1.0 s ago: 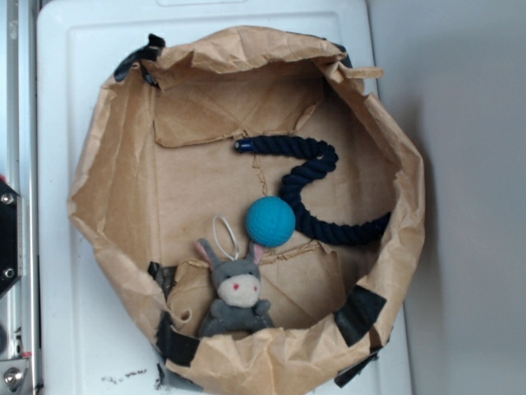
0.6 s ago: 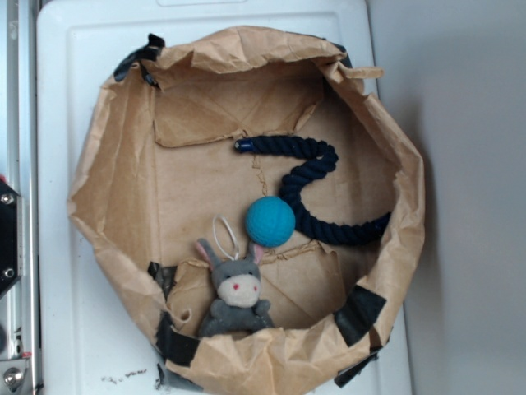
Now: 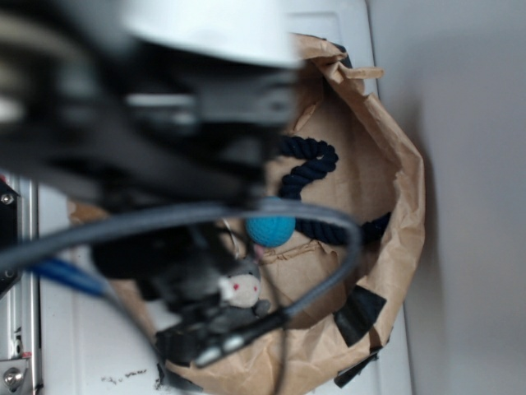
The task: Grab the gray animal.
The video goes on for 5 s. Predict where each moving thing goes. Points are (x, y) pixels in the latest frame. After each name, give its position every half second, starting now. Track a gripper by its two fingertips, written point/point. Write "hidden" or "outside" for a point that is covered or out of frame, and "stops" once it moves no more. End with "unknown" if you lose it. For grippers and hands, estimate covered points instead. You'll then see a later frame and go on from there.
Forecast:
blue rubber ball: (270, 221) (270, 221) hidden hidden hidden (267, 219) (266, 218) (266, 218) (266, 218) (266, 217) (262, 214)
brown paper bag: (247, 210) (247, 210) (247, 210) (247, 210) (242, 211) (230, 214) (228, 214) (243, 216) (248, 215) (247, 212) (245, 209)
black robot gripper: (205, 317)/(168, 247) (270, 294)/(229, 224) (282, 280)/(234, 212) (293, 267)/(239, 200) (256, 272)/(196, 209) (168, 297)/(101, 240) (164, 300)/(95, 240) (251, 304)/(197, 244) (271, 300)/(215, 237) (274, 311)/(221, 258) (273, 318)/(231, 280)

